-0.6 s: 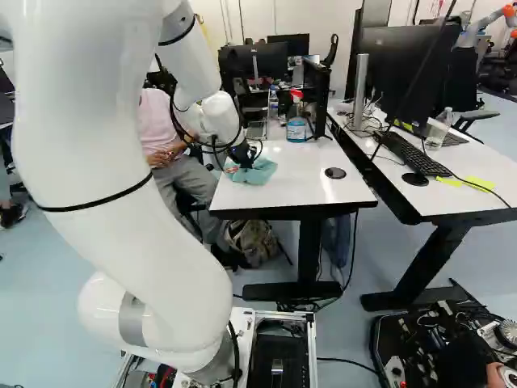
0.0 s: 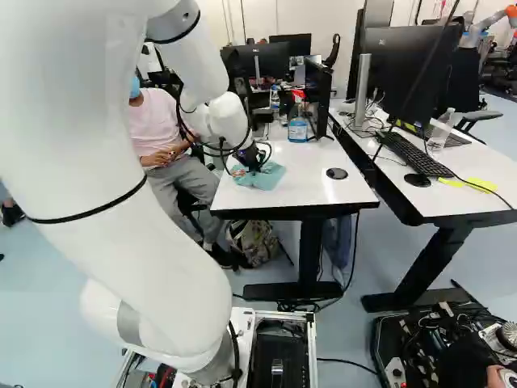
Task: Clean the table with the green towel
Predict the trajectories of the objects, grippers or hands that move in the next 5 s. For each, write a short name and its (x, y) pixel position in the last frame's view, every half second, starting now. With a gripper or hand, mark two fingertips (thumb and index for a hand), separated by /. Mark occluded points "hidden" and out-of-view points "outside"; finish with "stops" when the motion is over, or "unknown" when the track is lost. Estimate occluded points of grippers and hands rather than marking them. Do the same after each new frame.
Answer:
green towel: (260, 175) (266, 173) (272, 172) (276, 172) (273, 174) (266, 176) (261, 177) (261, 177) (266, 176) (279, 175) (293, 175)
operator's hand: (502, 369)/(498, 385) (502, 368)/(498, 384) (502, 367)/(498, 384) (501, 366)/(497, 384) (497, 364)/(494, 382) (491, 365)/(491, 383) (484, 366)/(487, 384) (485, 365)/(489, 384) (489, 363)/(493, 383) (489, 362)/(493, 381) (490, 367)/(493, 384)
robot's right gripper: (260, 179)/(261, 179) (272, 179)/(274, 179) (278, 174)/(280, 174) (277, 171)/(279, 171) (275, 171)/(276, 171) (267, 172)/(268, 172) (260, 171)/(262, 171) (260, 172)/(262, 172) (266, 171)/(267, 171) (280, 170)/(282, 170) (295, 170)/(297, 170)

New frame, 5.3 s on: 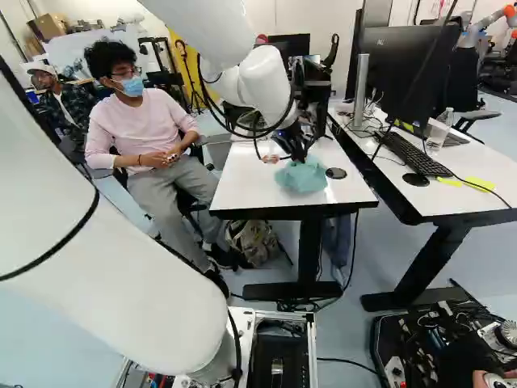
green towel: (302, 175) (316, 173) (330, 173) (342, 174) (342, 183) stops
operator's hand: (486, 373)/(489, 386) (490, 375)/(492, 386) (498, 374)/(499, 386) (505, 373)/(503, 386) (504, 371)/(504, 384) (498, 365)/(509, 373) (496, 363)/(507, 372) (495, 366)/(504, 372) outside outside outside
robot's right gripper: (304, 170)/(306, 170) (319, 167)/(320, 168) (333, 165)/(335, 166) (346, 167)/(348, 167) (339, 164)/(355, 169) (328, 159)/(367, 169) (325, 159)/(364, 169) (315, 159)/(353, 168) (299, 160)/(335, 167) (278, 162)/(312, 168) (255, 167)/(288, 170)

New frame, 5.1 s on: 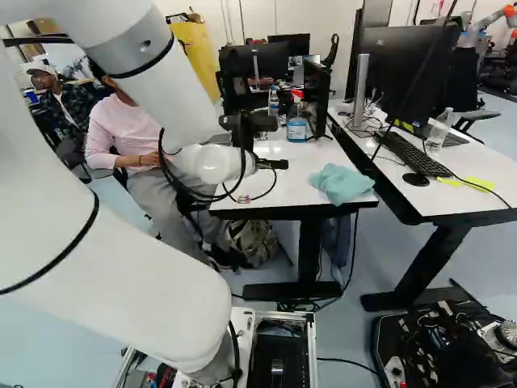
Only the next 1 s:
robot's right gripper: (251, 168)/(285, 171) (236, 173)/(270, 174) (227, 176)/(262, 177)

